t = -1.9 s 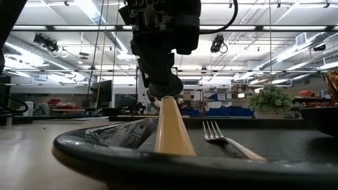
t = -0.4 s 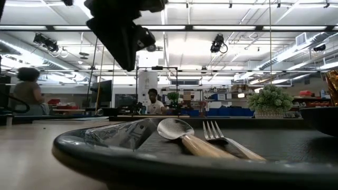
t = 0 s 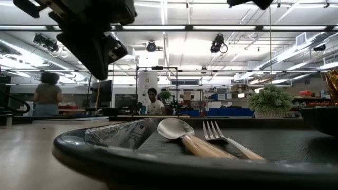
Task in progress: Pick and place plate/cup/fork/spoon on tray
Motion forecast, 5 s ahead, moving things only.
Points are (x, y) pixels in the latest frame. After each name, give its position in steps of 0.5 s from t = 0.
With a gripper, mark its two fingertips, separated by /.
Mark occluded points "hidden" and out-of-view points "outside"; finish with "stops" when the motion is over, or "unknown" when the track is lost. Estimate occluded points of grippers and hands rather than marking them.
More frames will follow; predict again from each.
spoon with wooden handle: (193, 140) (193, 140) (193, 140) (193, 140) (194, 140) (195, 140) (199, 141) stops
fork with wooden handle: (232, 142) (232, 142) (232, 142) (232, 142) (246, 143) (260, 143) (263, 143) (267, 143) stops
left gripper: (101, 80)/(106, 77) (97, 43)/(99, 39) (89, 39)/(90, 36) (83, 47)/(84, 43) (77, 47)/(78, 43) (72, 46)/(73, 42) (70, 50)/(71, 46) (67, 54)/(69, 50) (64, 51)/(66, 48) (60, 43)/(62, 40) (57, 43)/(59, 39)
right gripper: (231, 7)/(228, 3) (217, 43)/(212, 37) (220, 101)/(212, 98) (211, 132)/(202, 124) (221, 143)/(209, 134) (230, 147)/(217, 138) (215, 142)/(206, 134) (209, 139)/(202, 131) (192, 124)/(187, 117) (157, 103)/(154, 100) (149, 110)/(146, 106)

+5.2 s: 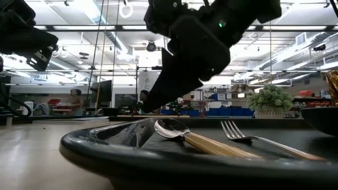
spoon with wooden handle: (202, 141) (195, 140) (188, 140) (183, 139) (184, 140) (185, 140) hidden hidden hidden hidden (228, 141)
right gripper: (146, 112)/(143, 109) (148, 116)/(145, 112) (151, 119)/(147, 115) (154, 124)/(149, 120) (160, 136)/(152, 130) (167, 148)/(154, 139) (188, 153)/(170, 146) (206, 143)/(185, 138) (212, 112)/(198, 108) (218, 82)/(210, 78) (226, 60)/(222, 57)

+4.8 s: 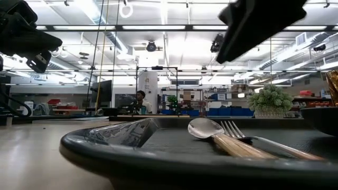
left gripper: (61, 45)/(62, 42) (61, 45)/(63, 42) (64, 45)/(65, 41) (66, 44)/(68, 41) (69, 44)/(71, 41) (85, 56)/(86, 53) (89, 59)/(90, 55) (89, 57)/(91, 53) stops
right gripper: (221, 63)/(217, 60) (232, 55)/(229, 52) (240, 54)/(237, 51) (246, 55)/(245, 52) (252, 56)/(252, 53) (250, 57)/(250, 53) (249, 62)/(248, 59) (250, 73)/(249, 70) stops

